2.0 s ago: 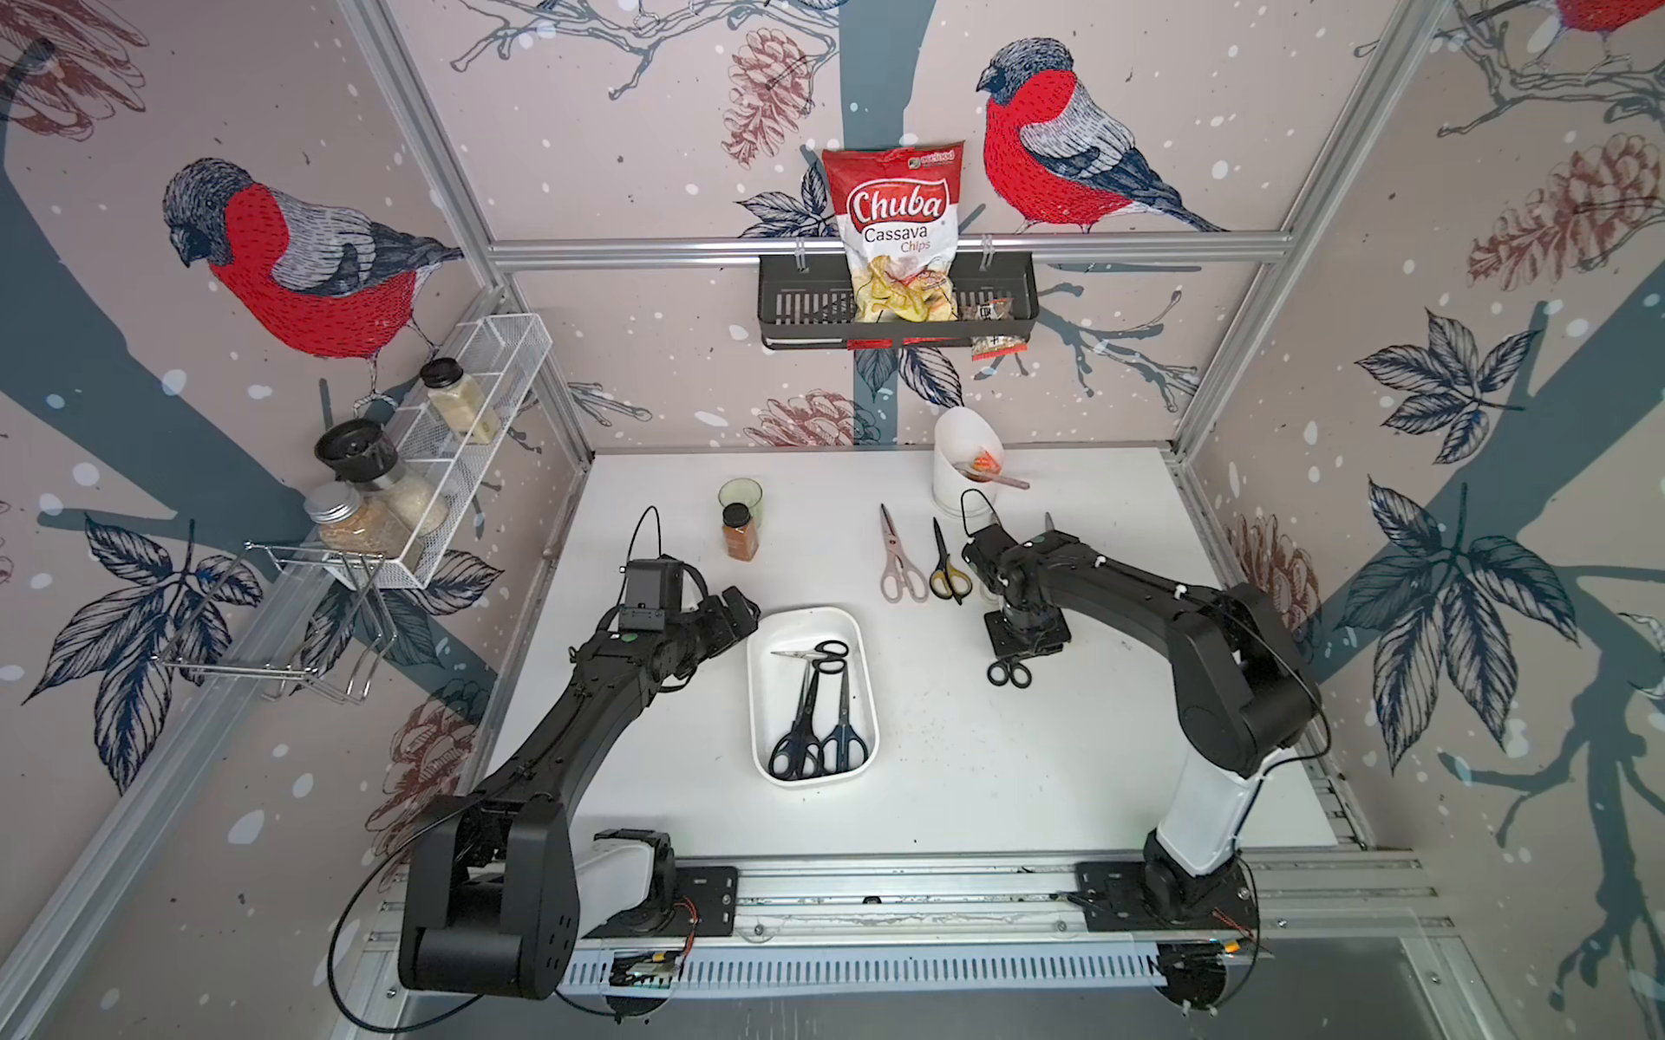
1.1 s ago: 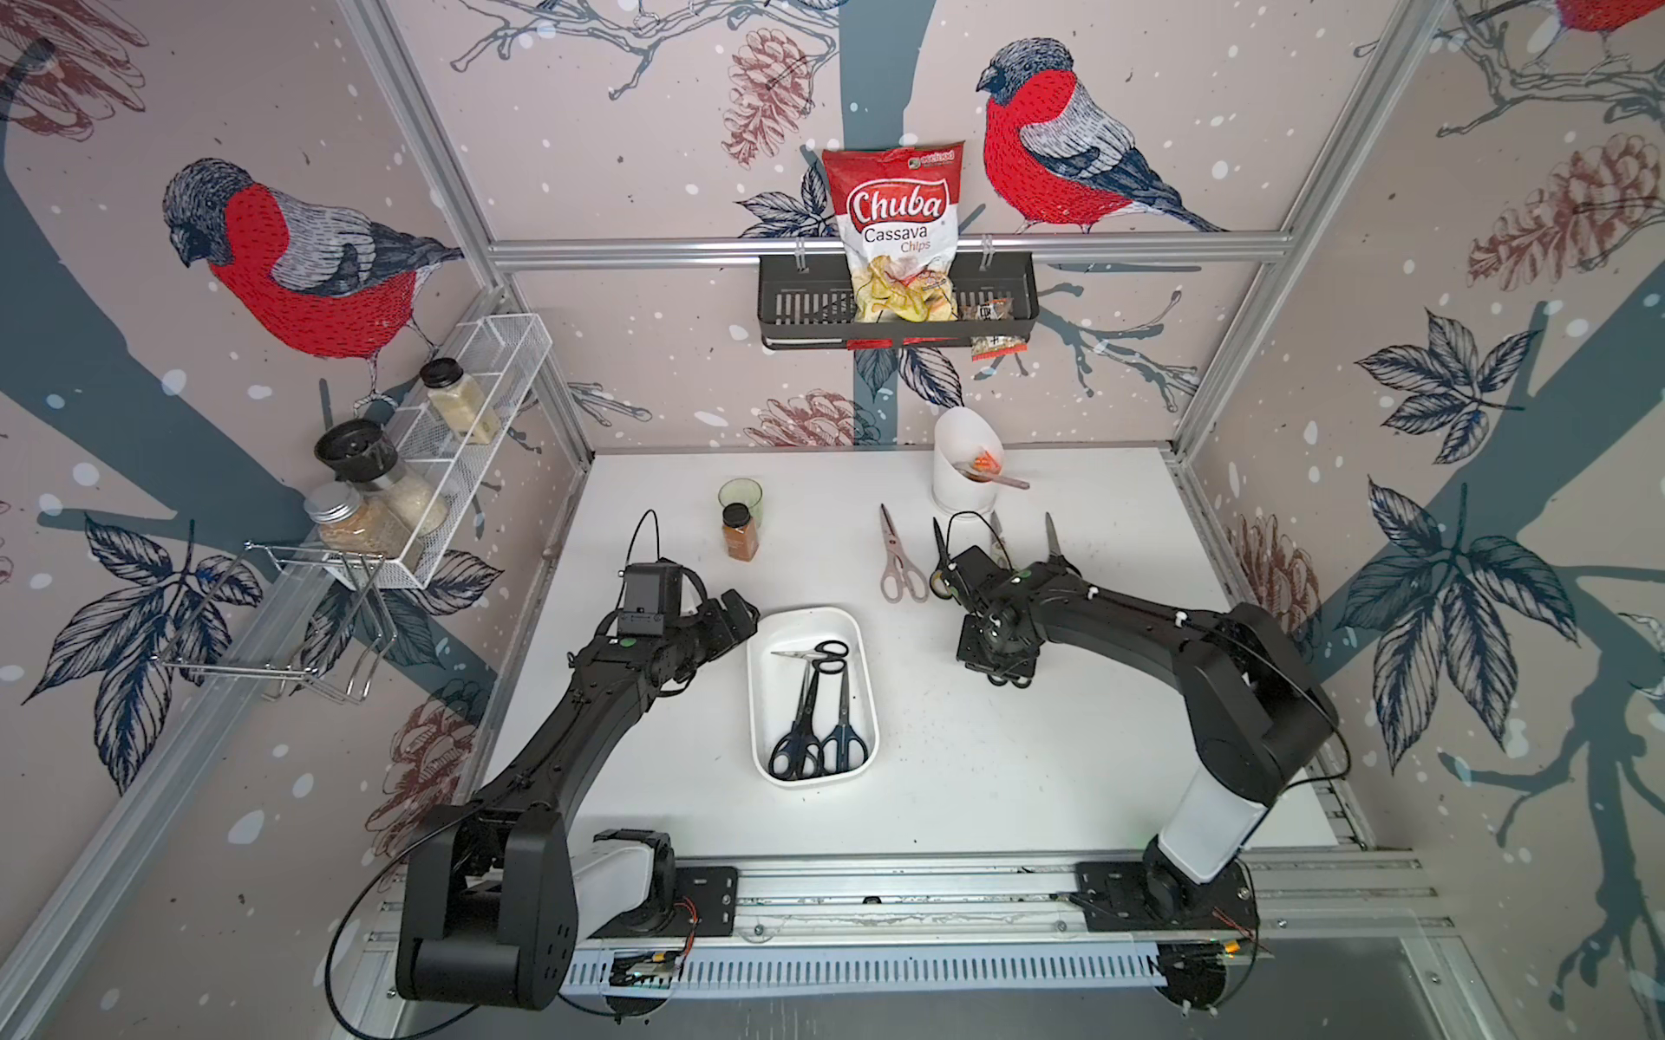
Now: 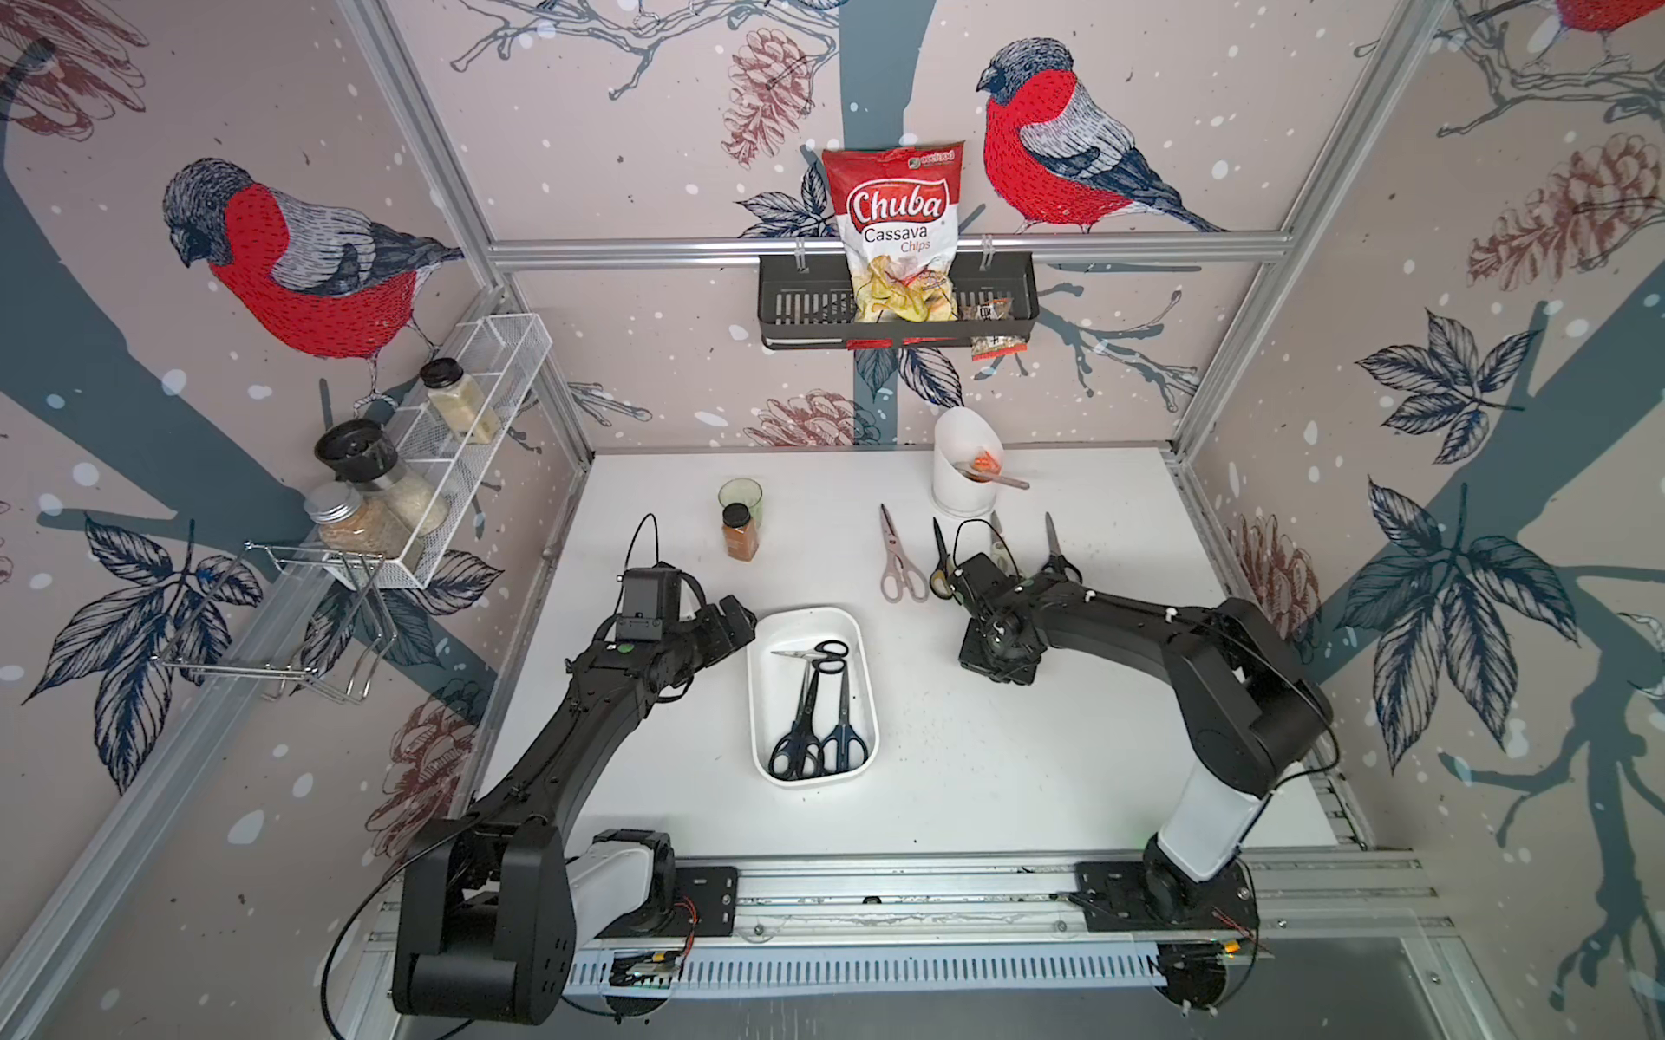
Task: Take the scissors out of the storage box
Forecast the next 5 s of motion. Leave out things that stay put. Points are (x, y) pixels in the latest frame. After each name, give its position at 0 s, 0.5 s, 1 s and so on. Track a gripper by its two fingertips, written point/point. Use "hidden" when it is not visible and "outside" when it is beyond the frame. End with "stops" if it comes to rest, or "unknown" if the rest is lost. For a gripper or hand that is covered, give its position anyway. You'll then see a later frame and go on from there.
small black scissors: (1007, 650) (1064, 653) (1087, 655) (1090, 658) (1090, 658) hidden hidden hidden hidden hidden hidden
robot's left gripper: (706, 650)/(753, 619) (706, 653)/(754, 622) (705, 650)/(753, 620) (702, 650)/(750, 619) (698, 666)/(744, 632) (697, 676)/(739, 637) stops
robot's right gripper: (989, 669)/(992, 671) (1044, 673)/(1048, 675) (1062, 677)/(1077, 681) (1027, 634)/(1050, 639) (881, 634)/(900, 633) (816, 645)/(830, 637) (807, 677)/(820, 665) (811, 679)/(824, 667) (815, 677)/(819, 673) (817, 672)/(820, 670) (800, 662)/(803, 661)

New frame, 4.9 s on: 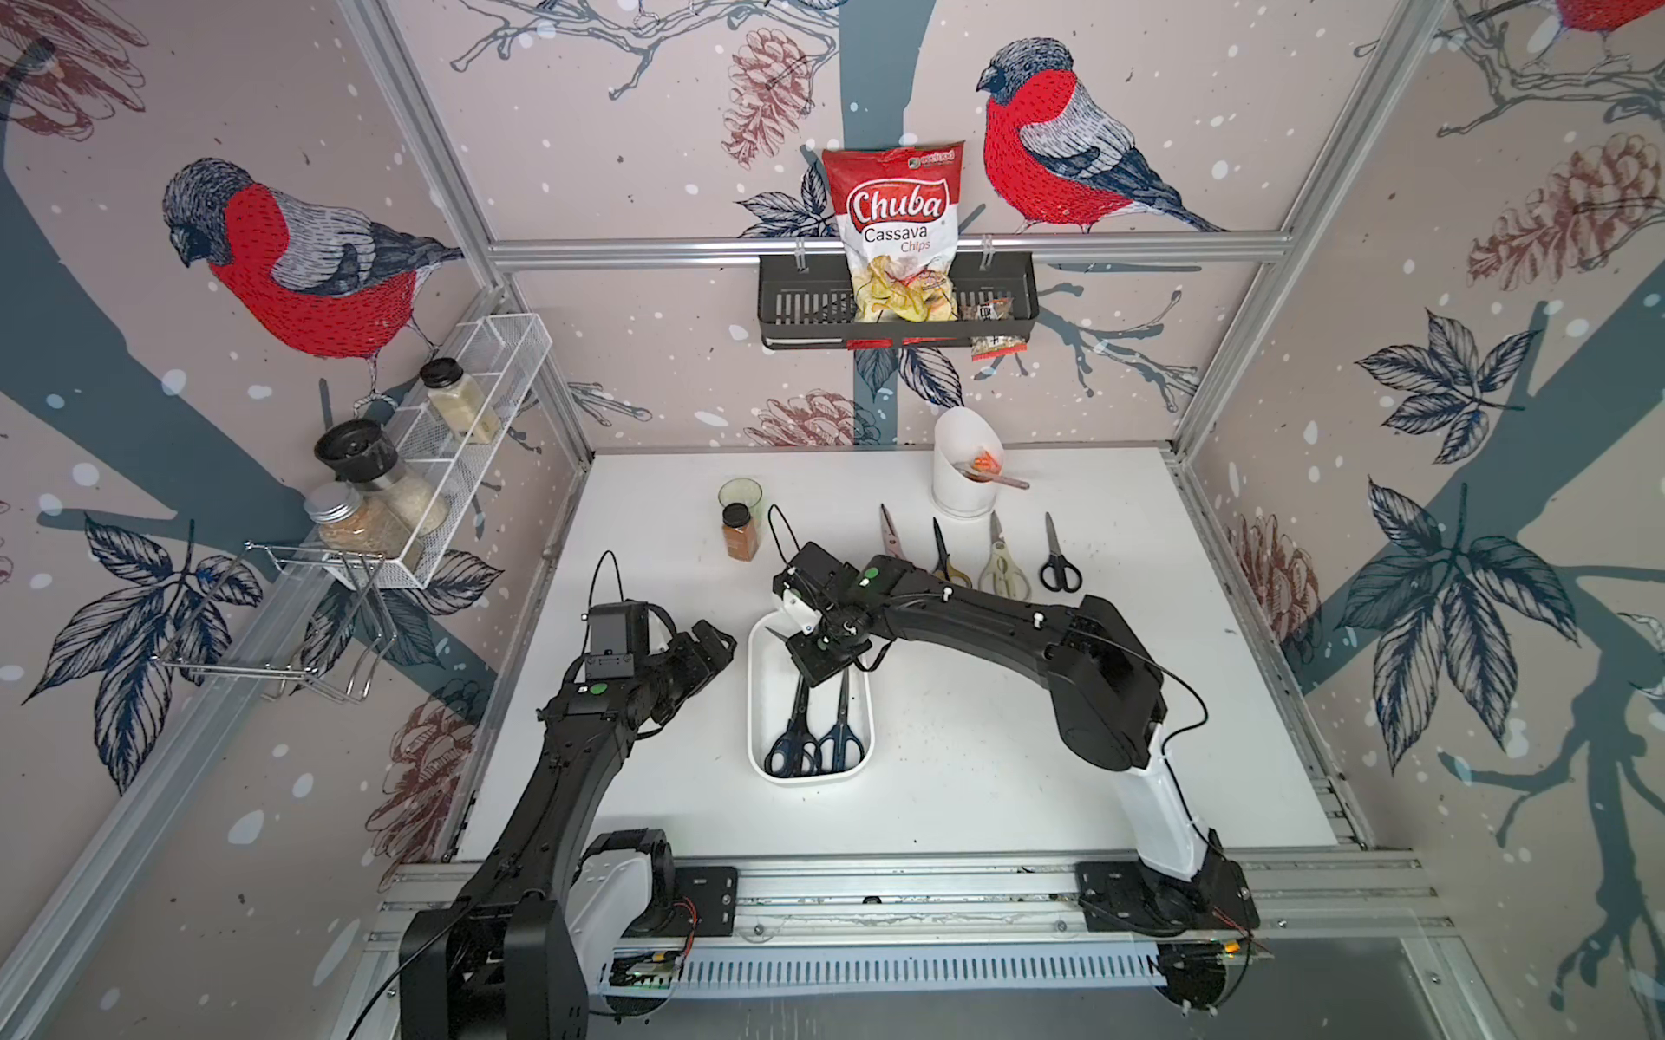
small black scissors: (820, 640) hidden (1028, 666) stops
robot's right gripper: (803, 672)/(806, 670) (892, 623)/(896, 624) (1010, 681)/(1013, 682) (1014, 679)/(1017, 680) (1005, 666)/(1019, 670) (926, 636)/(944, 637) (795, 708)/(815, 698) (809, 742)/(825, 732) (812, 734)/(826, 725) stops

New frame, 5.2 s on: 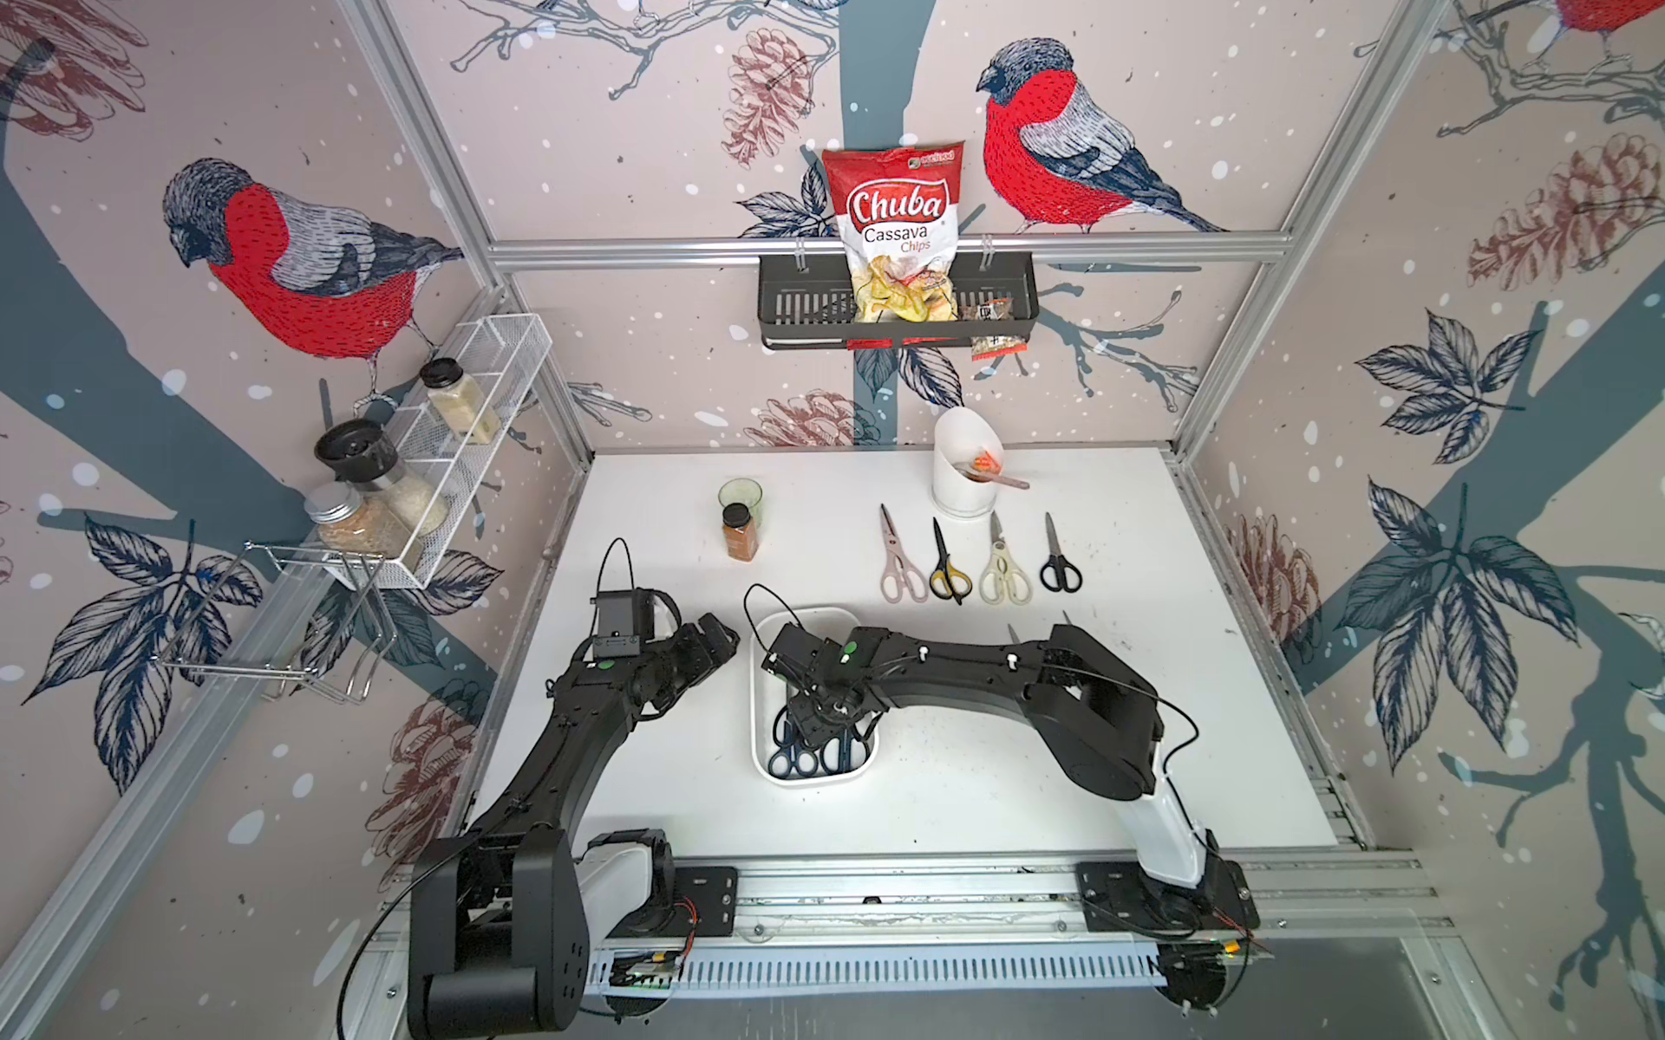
large all-black scissors: (804, 702) (807, 699) (814, 663) (924, 664) (965, 674) stops
robot's right gripper: (814, 722)/(827, 714) (817, 716)/(822, 713) (823, 684)/(829, 681) (940, 687)/(945, 684) (984, 692)/(989, 689) (982, 694)/(987, 691) (977, 691)/(997, 676) (881, 672)/(907, 661) (819, 753)/(845, 741) (819, 724)/(845, 716) (816, 713)/(842, 704)

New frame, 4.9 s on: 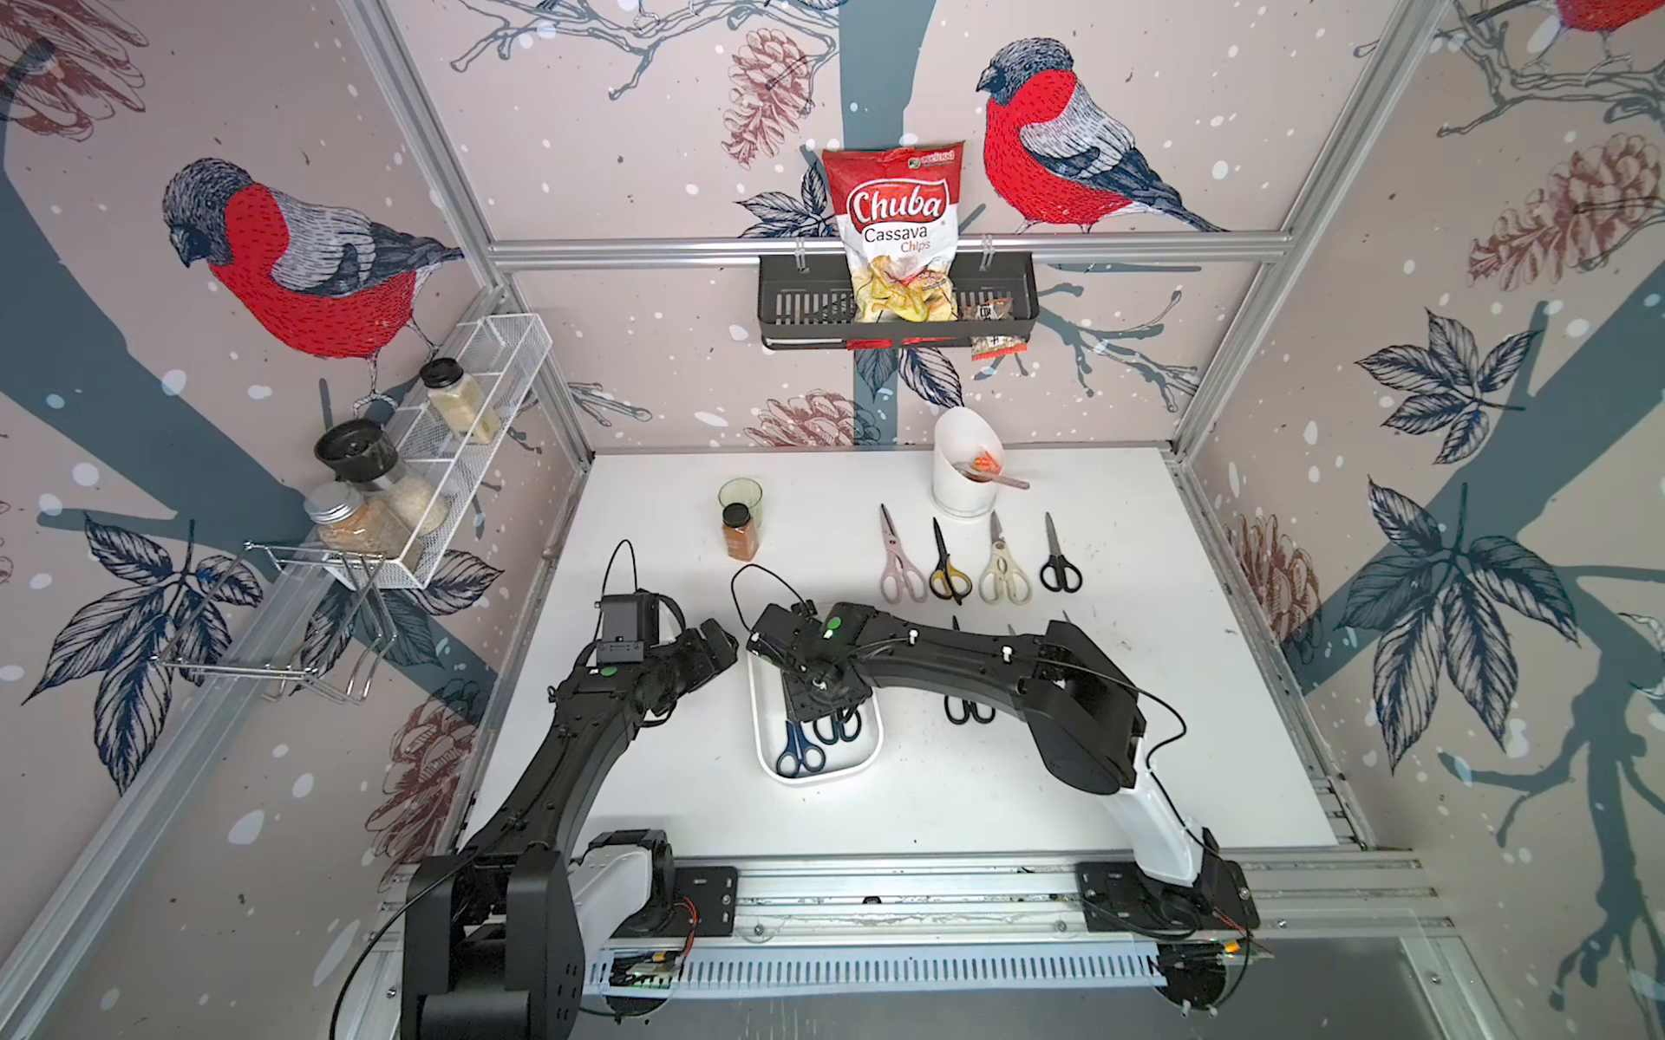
dark navy-handled scissors: (832, 694) (833, 693) (834, 692) (835, 692) (842, 648) (896, 643) (916, 663) (902, 688) stops
robot's left gripper: (688, 677)/(735, 643) (688, 678)/(735, 643) (688, 677)/(736, 643) (688, 675)/(735, 642) (687, 672)/(735, 639) (695, 658)/(742, 625) (694, 658)/(741, 625) (691, 659)/(738, 625) (690, 666)/(737, 632) (695, 664)/(745, 637) (728, 672)/(755, 661)
robot's right gripper: (809, 703)/(835, 694) (825, 726)/(848, 718) (831, 721)/(843, 718) (832, 714)/(843, 712) (814, 665)/(826, 663) (891, 661)/(904, 659) (914, 687)/(926, 686) (898, 716)/(910, 714) (888, 718)/(910, 714) (885, 678)/(913, 674) (874, 668)/(902, 664)

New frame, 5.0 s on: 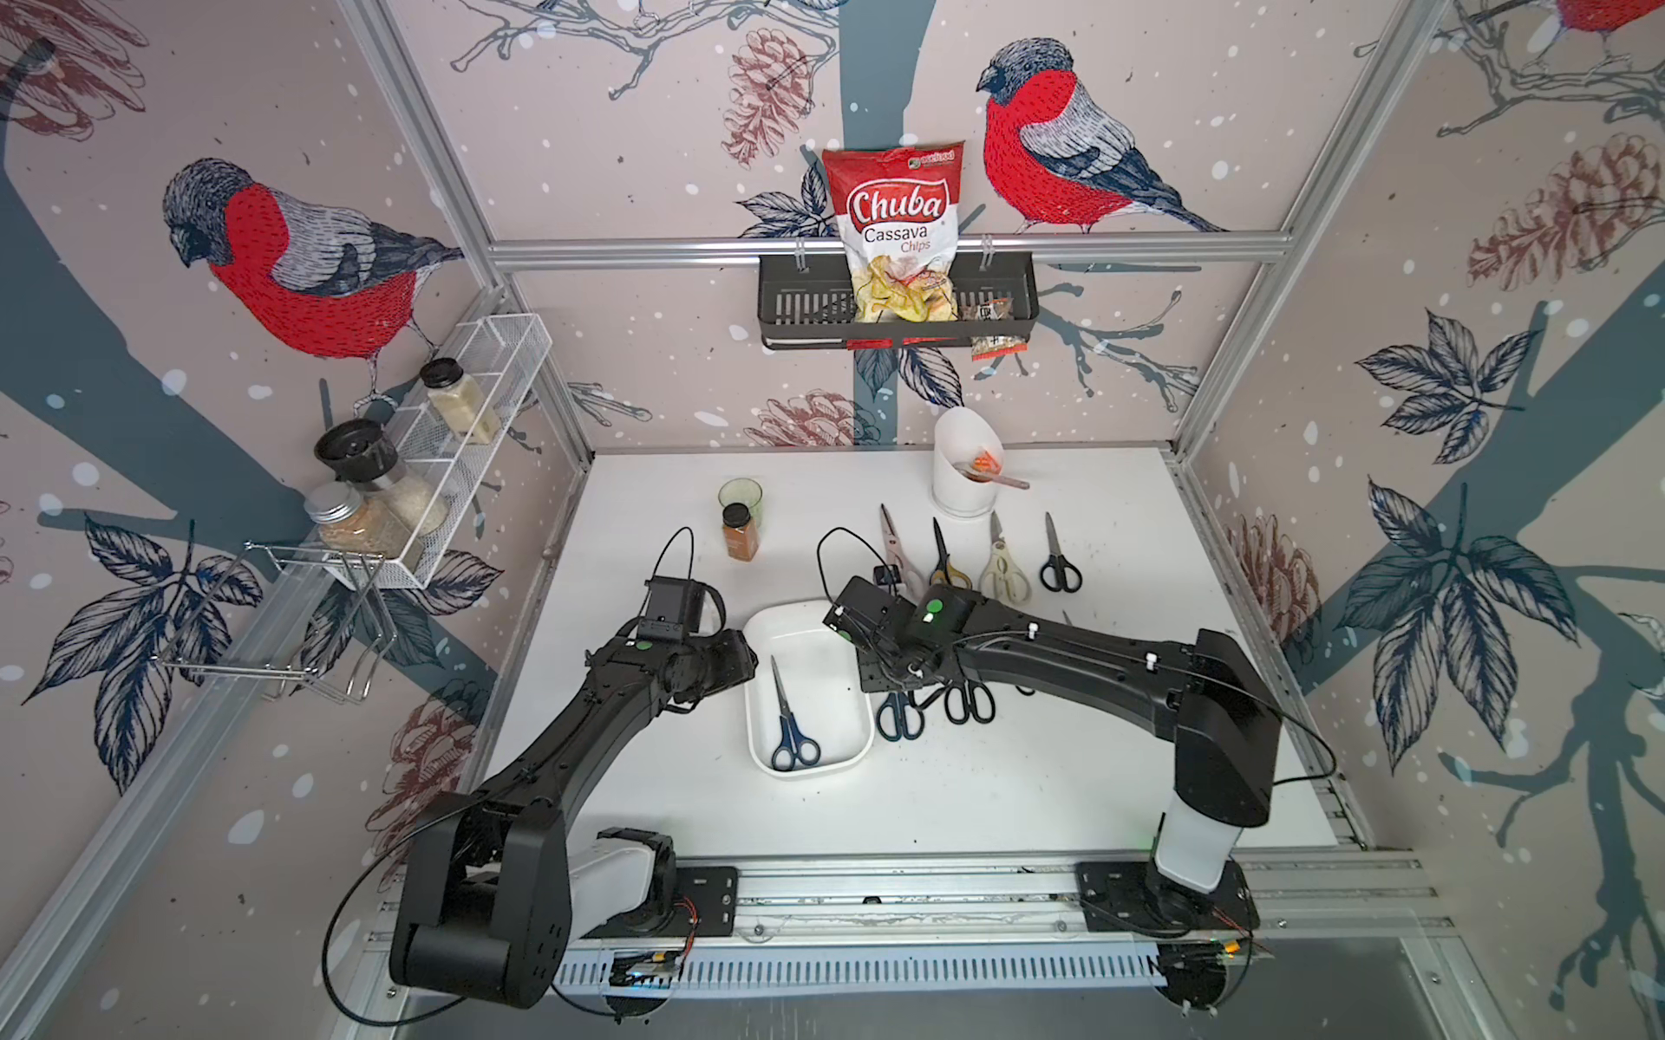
blue-handled scissors: (788, 720) (785, 716) (779, 707) (778, 702) (777, 699) (775, 682) (774, 671) (785, 673) (786, 662) (814, 627) (846, 652)
white storage box: (807, 689) (803, 682) (795, 669) (788, 661) (787, 664) (782, 655) (778, 656) (780, 660) (776, 660) (740, 657) (710, 653)
robot's left gripper: (725, 672)/(756, 660) (750, 659)/(754, 658) (744, 651)/(748, 649) (728, 633)/(732, 632) (727, 636)/(731, 634) (721, 635)/(726, 634) (718, 636)/(723, 634) (718, 637)/(723, 635) (715, 641)/(719, 640) (674, 647)/(678, 644) (619, 662)/(663, 635)
robot's right gripper: (873, 667)/(902, 663) (873, 680)/(900, 676) (819, 700)/(843, 691) (801, 728)/(821, 716) (797, 724)/(816, 712) (796, 704)/(811, 697) (803, 699)/(806, 697) (815, 700)/(818, 698) (810, 693)/(814, 692) (842, 657)/(846, 656) (871, 686)/(875, 685)

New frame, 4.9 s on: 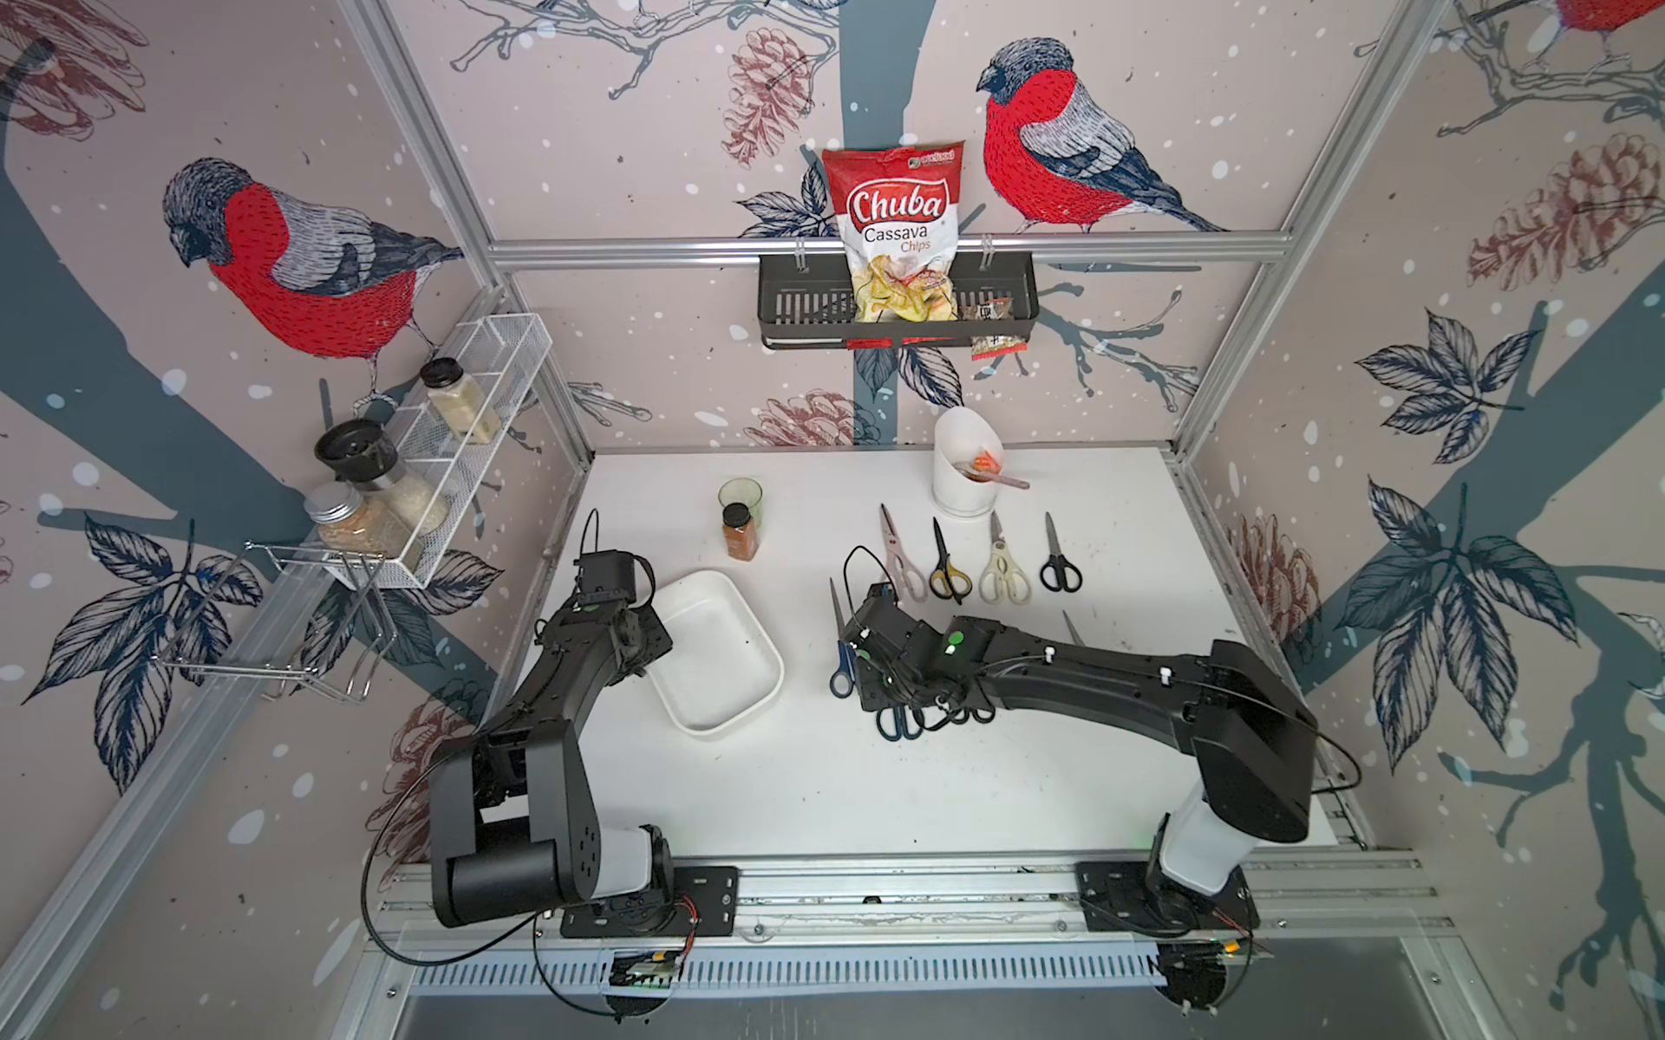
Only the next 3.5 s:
blue-handled scissors: (848, 647) (830, 679) stops
robot's left gripper: (625, 659)/(655, 642) (611, 617)/(665, 581) (640, 630)/(689, 593) (648, 634)/(702, 606) (630, 609)/(689, 591) (656, 596)/(718, 587) (647, 590)/(712, 583) (632, 590)/(696, 579)
robot's right gripper: (871, 680)/(875, 679) (851, 710)/(855, 710) (851, 719)/(855, 719) (865, 665)/(894, 662) (1092, 578)/(1122, 586) (1122, 590)/(1155, 599) (1111, 576)/(1175, 592) (1110, 575)/(1174, 591)

